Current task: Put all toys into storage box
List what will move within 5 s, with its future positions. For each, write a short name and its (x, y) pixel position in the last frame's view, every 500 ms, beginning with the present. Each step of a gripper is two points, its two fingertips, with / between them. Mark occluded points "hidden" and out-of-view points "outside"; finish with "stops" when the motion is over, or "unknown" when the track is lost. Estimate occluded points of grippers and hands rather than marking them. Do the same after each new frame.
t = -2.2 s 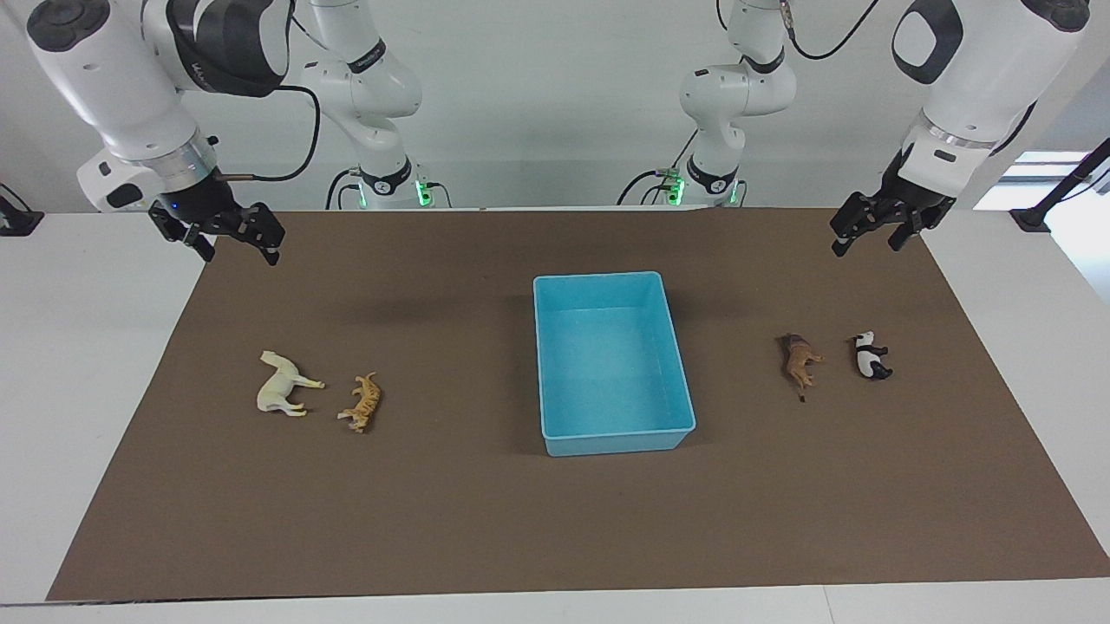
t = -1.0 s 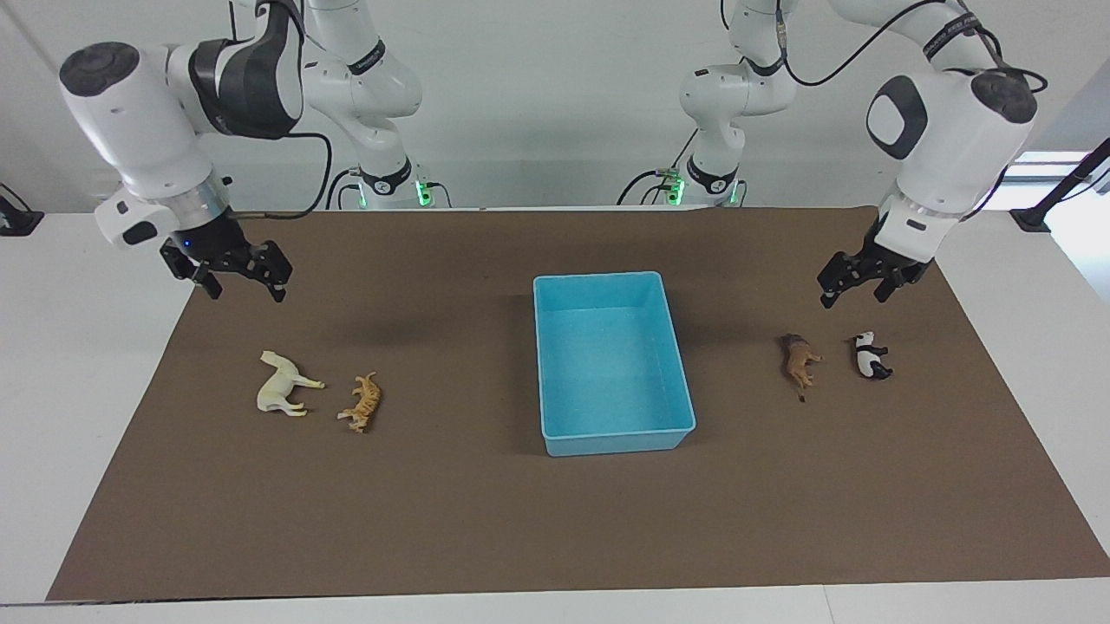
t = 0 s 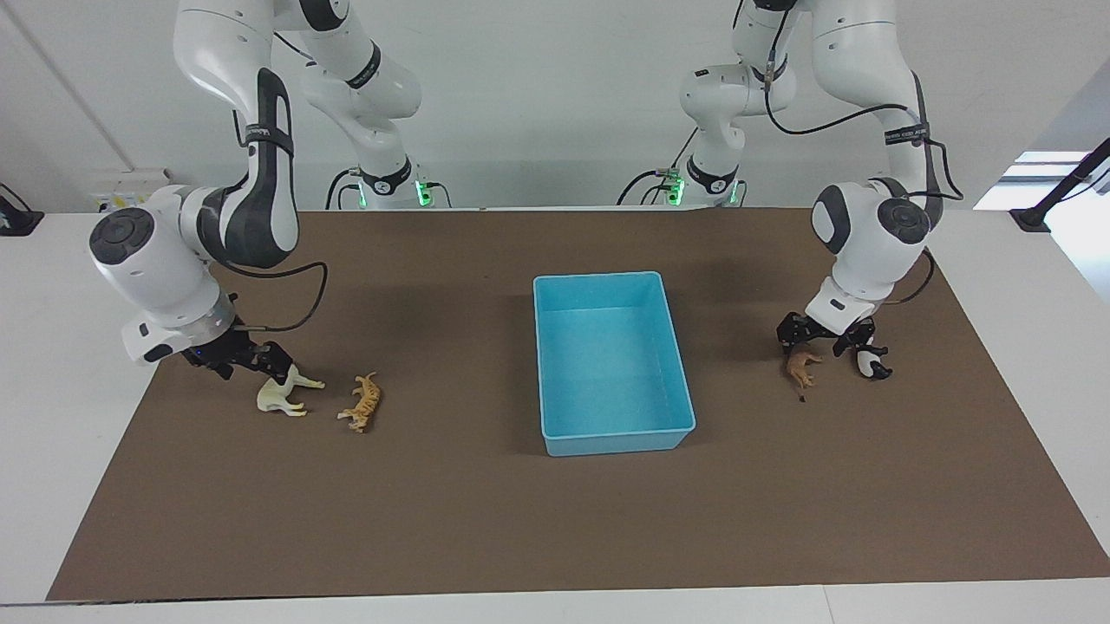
cream toy llama: (283, 385) (283, 385) (283, 385) (281, 386) (274, 384) (285, 380) (358, 371) (470, 355) (588, 370) (594, 378) (590, 409)
brown toy lion: (800, 361) (799, 361) (801, 363) (769, 352) (697, 333) (625, 324) (605, 329) (598, 331) (597, 329) hidden (597, 329)
robot's left gripper: (783, 351)/(829, 353) (778, 353)/(823, 355) (788, 355)/(815, 356) (777, 346)/(800, 343) (669, 320)/(693, 314) (614, 312)/(643, 306) (686, 318)/(733, 302) (833, 335)/(883, 327) (863, 348)/(911, 345) (855, 357)/(904, 355) (844, 359)/(890, 358)
robot's right gripper: (234, 379)/(283, 385) (240, 385)/(287, 392) (242, 385)/(288, 393) (247, 388)/(292, 396) (259, 395)/(283, 399) (251, 383)/(276, 389) (349, 373)/(371, 385) (486, 352)/(510, 364) (571, 368)/(596, 378) (555, 362)/(600, 381) (445, 395)/(501, 410)

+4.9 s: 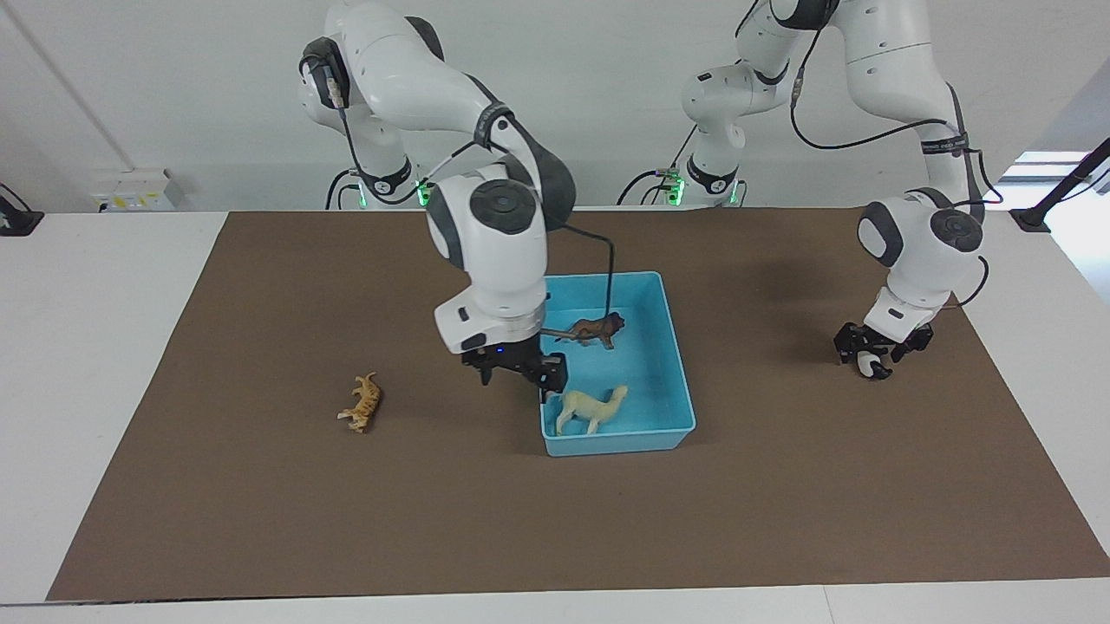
orange toy tiger: (364, 402) (364, 402) (364, 402) (364, 402) (359, 404) (374, 400) (521, 352) (569, 355) (590, 358) stops
black and white toy panda: (871, 357) (867, 355) (822, 352) (685, 341) (647, 363) (647, 352) stops
robot's left gripper: (848, 360)/(895, 359) (856, 361)/(879, 360) (802, 362)/(823, 355) (661, 350)/(681, 341) (631, 352)/(665, 339) (722, 310)/(767, 292) (805, 243)/(857, 232) (839, 238)/(890, 231) (816, 240)/(868, 235) (810, 248)/(866, 249) (811, 254)/(867, 253)
robot's right gripper: (489, 383)/(542, 400) (364, 404)/(416, 420) (331, 399)/(376, 412) (337, 397)/(381, 409) (352, 407)/(369, 411) (368, 389)/(384, 395) (520, 350)/(537, 356) (573, 371)/(590, 376) (555, 367)/(601, 380) (424, 389)/(483, 399) (266, 335)/(330, 343)

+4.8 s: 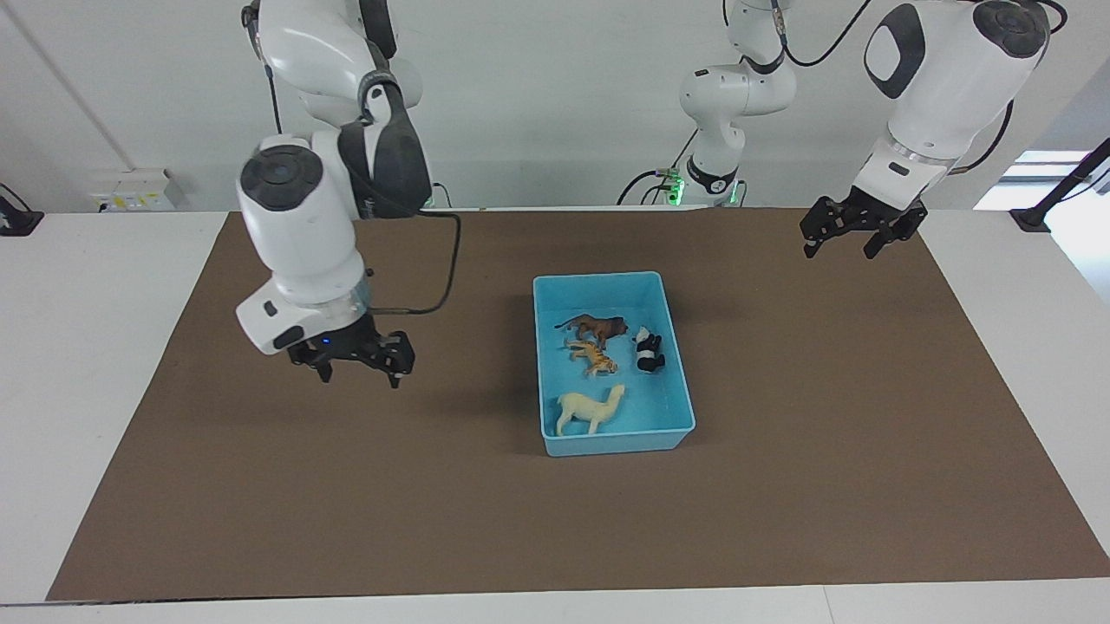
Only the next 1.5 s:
robot's right gripper: (304, 363)/(368, 370) (195, 284)/(264, 292) (198, 281)/(260, 288) (218, 273)/(277, 278)

